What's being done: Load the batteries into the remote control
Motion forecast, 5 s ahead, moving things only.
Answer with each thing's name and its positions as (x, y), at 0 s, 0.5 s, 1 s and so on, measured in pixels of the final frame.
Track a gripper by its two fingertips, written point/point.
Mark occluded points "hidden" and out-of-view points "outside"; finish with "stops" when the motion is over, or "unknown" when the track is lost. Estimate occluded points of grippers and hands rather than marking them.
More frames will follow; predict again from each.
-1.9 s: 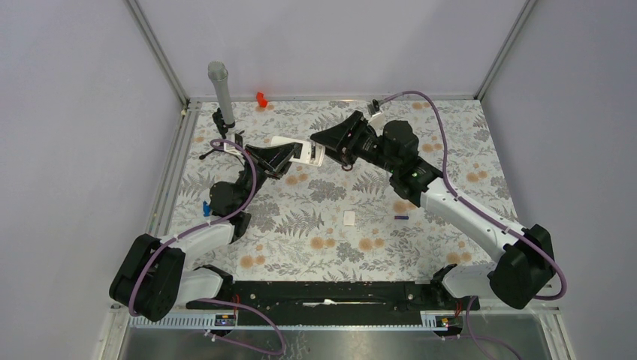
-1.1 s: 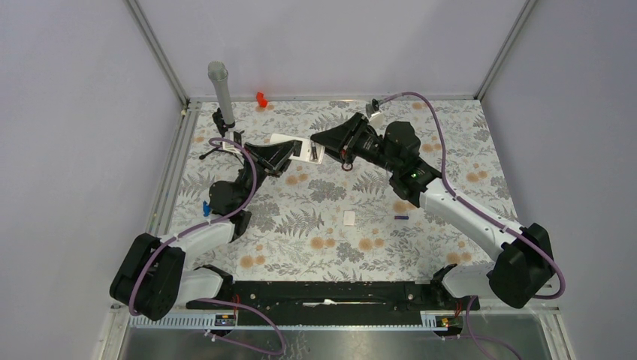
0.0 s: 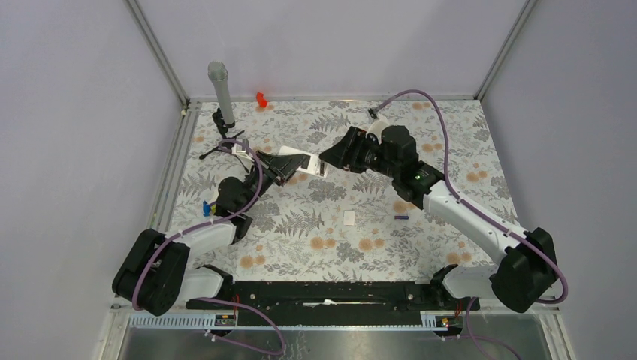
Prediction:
white remote control: (303, 161) (306, 172) (318, 197) hidden hidden (277, 174) (274, 168) (269, 160) (282, 155) (293, 149) (293, 146)
black battery: (321, 167) (322, 179) (326, 205) hidden hidden (336, 214) (336, 214) (338, 207) (346, 173) (345, 143) (324, 137)
robot's left gripper: (305, 156)/(305, 154) (307, 166)/(308, 165) (322, 188)/(326, 187) (319, 195)/(323, 196) (326, 194)/(330, 195) (291, 167)/(295, 167) (273, 158)/(277, 157) (264, 155)/(268, 154) (273, 153)/(277, 152) (294, 142)/(295, 141) (295, 140)/(295, 138)
robot's right gripper: (320, 155)/(333, 157) (324, 173)/(332, 173) (335, 199)/(348, 202) (340, 208)/(351, 211) (350, 214)/(359, 219) (335, 202)/(347, 207) (335, 211)/(343, 212) (337, 209)/(341, 210) (348, 200)/(349, 200) (348, 129)/(349, 129) (326, 124)/(327, 124)

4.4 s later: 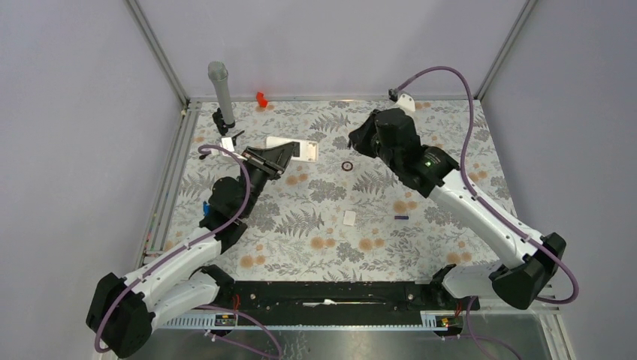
black battery: (349, 144) (328, 138) (316, 138) (313, 141) (313, 142) (312, 143) (311, 142) (310, 141) (309, 140) (310, 142) (314, 144)
robot's right gripper: (352, 134)/(353, 135) (331, 123)/(333, 123) (315, 128)/(317, 128) (315, 131)/(316, 130) (312, 131)/(314, 131) (312, 133)/(315, 132) (310, 134)/(315, 134) (310, 132)/(318, 131) (315, 127)/(335, 126) (339, 117)/(354, 131) (321, 120)/(323, 146)

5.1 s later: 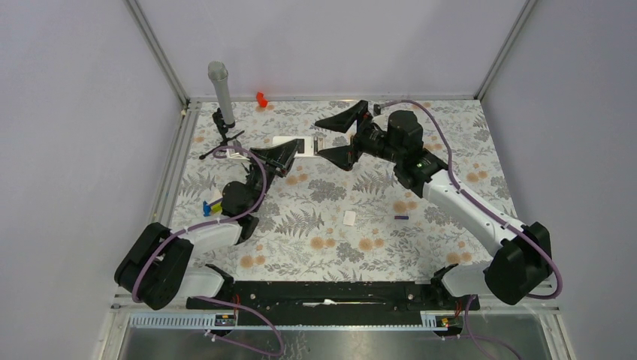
robot's right gripper: (316, 123)/(319, 150) (324, 127)/(329, 155) (324, 127)/(329, 155) (320, 129)/(326, 157) (318, 129)/(323, 154) (318, 131)/(322, 150) (319, 132)/(321, 148) (319, 132)/(320, 143) (318, 133)/(319, 143) (319, 134)/(321, 142) (321, 142)/(324, 149)

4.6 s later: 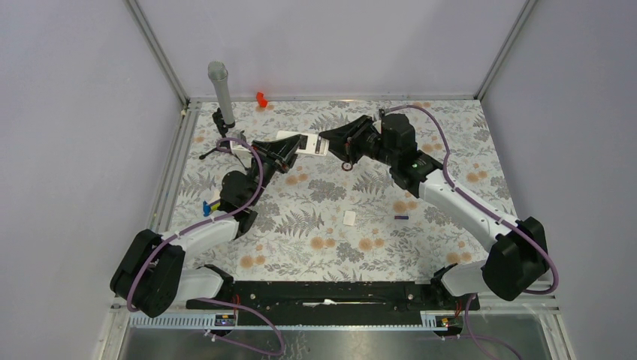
white remote control: (303, 143) (301, 147) (299, 150) (294, 150) (300, 160) (302, 161) (299, 163) (297, 167) stops
black battery: (318, 145) (317, 149) (314, 153) (309, 156) (314, 169) (317, 172) (315, 173) (311, 176) stops
robot's left gripper: (302, 136)/(301, 134) (303, 141)/(302, 138) (300, 144)/(298, 141) (294, 143)/(293, 141) (303, 151)/(303, 150) (307, 153)/(307, 153) (306, 152)/(306, 152) (298, 161)/(300, 160) stops
robot's right gripper: (319, 136)/(321, 143) (320, 142)/(324, 148) (318, 144)/(327, 146) (307, 145)/(331, 143) (316, 169)/(333, 164) (318, 172)/(323, 169) (313, 172)/(322, 168) (356, 165)/(376, 171) (388, 200)/(404, 214) (399, 210)/(406, 218) (398, 212)/(403, 217)

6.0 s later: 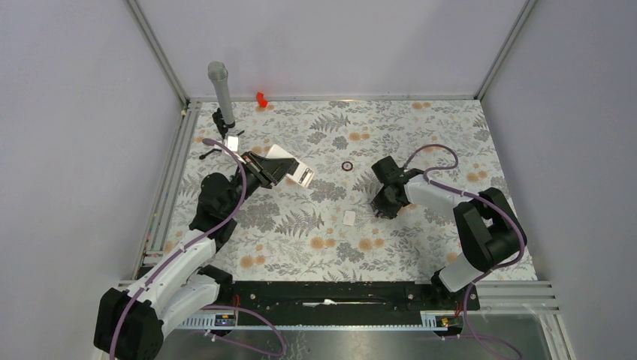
white remote control: (291, 166) (284, 166) (279, 166) (276, 167) (276, 167) (276, 166) (274, 165) (273, 165) (275, 162) (285, 157) (291, 158)
black battery: (305, 174) (299, 173) (293, 175) (291, 176) (291, 175) (290, 175) (290, 174) (289, 173) (292, 169) (301, 163) (306, 165)
blue-purple battery: (379, 211) (379, 211) (379, 211) (379, 211) (379, 211) hidden hidden hidden hidden (341, 166) (324, 171)
robot's left gripper: (292, 159)/(294, 158) (287, 159)/(289, 158) (278, 159)/(281, 159) (278, 161)/(280, 160) (277, 160)/(279, 160) (276, 160)/(278, 159) (276, 159)/(278, 159) (274, 159)/(276, 158) (275, 154)/(277, 153) (286, 149)/(287, 148) (292, 152)/(293, 150)
robot's right gripper: (376, 210)/(383, 215) (365, 190)/(381, 189) (370, 209)/(379, 195) (378, 213)/(383, 197) (379, 213)/(382, 198) (377, 211)/(379, 202) (377, 209)/(378, 204) (372, 200)/(372, 200) (359, 168)/(359, 168) (340, 164)/(340, 164) (326, 165)/(326, 165)

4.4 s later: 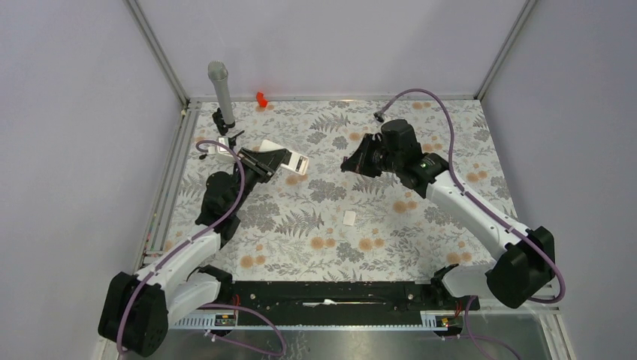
white remote control: (284, 157) (290, 158) (293, 161) (294, 161) (294, 159) (295, 159) (296, 159) (299, 156) (308, 162) (314, 167) (315, 167)
black battery: (300, 163) (305, 165) hidden hidden hidden hidden hidden (313, 167) (318, 174) (320, 183) hidden
blue-purple battery: (344, 165) (327, 170) (310, 174) (309, 176) (309, 177) (310, 175) (312, 173) (315, 170) (320, 176) (322, 185) hidden
robot's left gripper: (284, 151)/(285, 149) (290, 153)/(291, 151) (296, 156)/(298, 154) (298, 157)/(299, 155) (299, 155)/(300, 153) (299, 155)/(301, 153) (301, 155)/(302, 153) (302, 150)/(303, 148) (311, 159)/(313, 156) (317, 163)/(319, 161) (319, 162)/(320, 160)
robot's right gripper: (343, 166)/(343, 166) (332, 162)/(332, 162) (313, 173)/(313, 173) (310, 176)/(310, 176) (310, 177)/(310, 177) (312, 173)/(313, 175) (310, 166)/(315, 174) (314, 166)/(322, 180) (318, 163)/(337, 170) (317, 184)/(332, 181) (317, 185)/(328, 183)

